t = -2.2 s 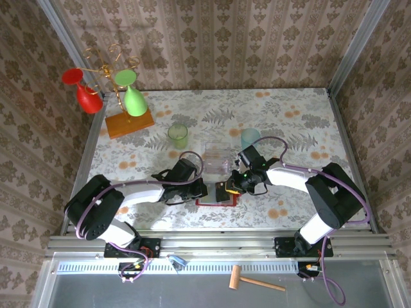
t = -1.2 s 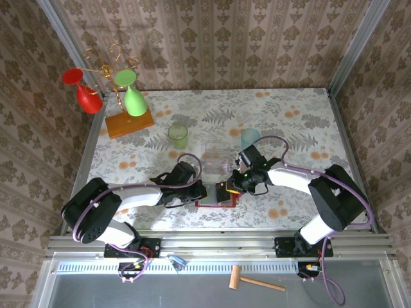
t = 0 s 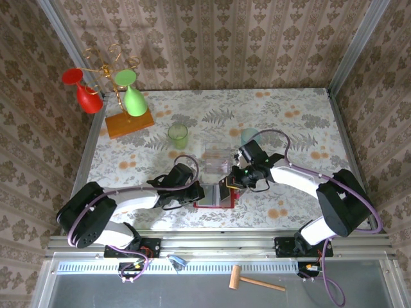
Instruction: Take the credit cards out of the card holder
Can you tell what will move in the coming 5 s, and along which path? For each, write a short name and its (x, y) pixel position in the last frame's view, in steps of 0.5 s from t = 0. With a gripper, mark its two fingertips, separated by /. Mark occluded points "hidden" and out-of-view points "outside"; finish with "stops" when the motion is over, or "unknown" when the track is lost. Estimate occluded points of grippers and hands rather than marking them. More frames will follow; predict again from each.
black credit card: (224, 189) (223, 173) (224, 160) (223, 153) (219, 151) (218, 153) (218, 152) (218, 150) (218, 155) stops
robot's left gripper: (203, 195)/(204, 195) (200, 193)/(201, 193) (191, 197)/(195, 195) (191, 199)/(195, 197) (191, 199)/(195, 197) (185, 198)/(189, 196) (183, 198)/(187, 196) (183, 198)/(187, 196) (182, 199)/(186, 197) (182, 199)/(187, 197) (186, 197)/(191, 194)
robot's right gripper: (228, 185)/(228, 185) (226, 169)/(226, 169) (226, 156)/(226, 156) (225, 148)/(225, 148) (220, 146)/(220, 146) (219, 150)/(219, 150) (218, 145)/(218, 145) (219, 145)/(219, 145) (218, 153)/(218, 153) (217, 156)/(217, 152) (220, 142)/(223, 136)

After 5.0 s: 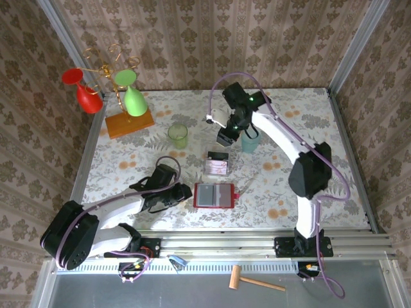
robot's left gripper: (186, 197)/(191, 194) (189, 196)/(194, 194) (190, 195)/(194, 193) (190, 195)/(194, 192) (190, 195)/(194, 192) (190, 195)/(194, 192) (191, 193)/(195, 190) (195, 193)/(196, 192) (195, 194)/(196, 194) stops
robot's right gripper: (220, 142)/(223, 136) (229, 156)/(234, 154) (227, 164)/(234, 164) (227, 164)/(234, 164) (229, 162)/(236, 162) (229, 161)/(236, 161) (227, 162)/(232, 162) (215, 182)/(220, 182) (208, 189)/(213, 190) (205, 193)/(210, 194) (207, 194)/(212, 195)

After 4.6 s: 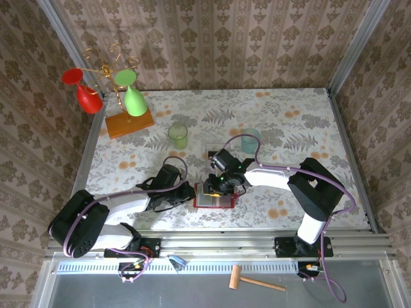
robot's left gripper: (195, 195)/(196, 195) (194, 197)/(195, 196) (195, 197)/(196, 196) (195, 197)/(196, 196) (195, 194)/(198, 192) (199, 194)/(203, 192) (198, 191)/(202, 189) (200, 192)/(205, 189) (201, 193)/(207, 190) (204, 192)/(208, 190) (210, 186)/(216, 183)
robot's right gripper: (205, 193)/(210, 194) (207, 194)/(213, 195) (208, 195)/(214, 196) (211, 196)/(216, 197) (211, 195)/(216, 196) (211, 195)/(216, 196) (211, 194)/(215, 196) (212, 193)/(216, 194) (212, 193)/(216, 194) (213, 190)/(218, 192) (229, 180)/(235, 183)

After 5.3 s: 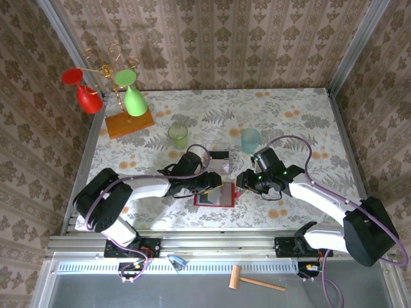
robot's left gripper: (214, 187)/(222, 184) (220, 188)/(229, 184) (220, 187)/(230, 183) (217, 186)/(228, 182) (210, 184)/(220, 179) (202, 184)/(212, 179) (197, 188)/(207, 183) (197, 189)/(207, 184) (198, 190)/(208, 185) (199, 188)/(208, 183) (204, 188)/(209, 186)
robot's right gripper: (237, 184)/(244, 186) (241, 189)/(248, 192) (240, 188)/(247, 191) (239, 189)/(247, 192) (237, 191)/(244, 194) (235, 187)/(238, 188) (237, 187)/(238, 188) (239, 189)/(240, 189) (240, 188)/(244, 189) (229, 182)/(234, 184) (214, 187)/(219, 188)

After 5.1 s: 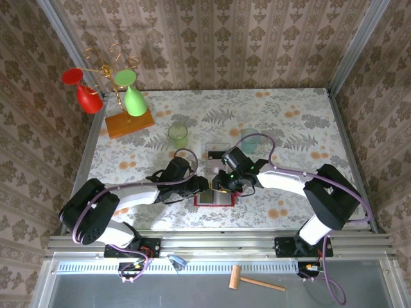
robot's left gripper: (205, 188)/(209, 186) (205, 189)/(207, 188) (203, 191)/(205, 190) (203, 192)/(205, 191) (203, 192)/(205, 191) (202, 193)/(204, 191) (202, 193)/(204, 191) (201, 192)/(203, 191) stops

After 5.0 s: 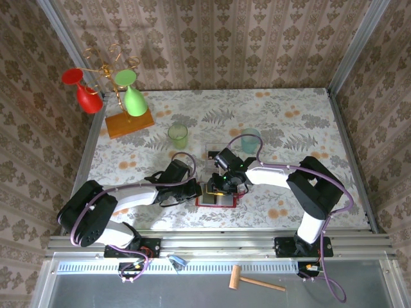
robot's right gripper: (210, 191)/(215, 192) (211, 191)/(217, 192) (211, 191)/(219, 192) (212, 191)/(220, 192) (214, 187)/(221, 189) (219, 190)/(225, 192) (218, 188)/(223, 190) stops

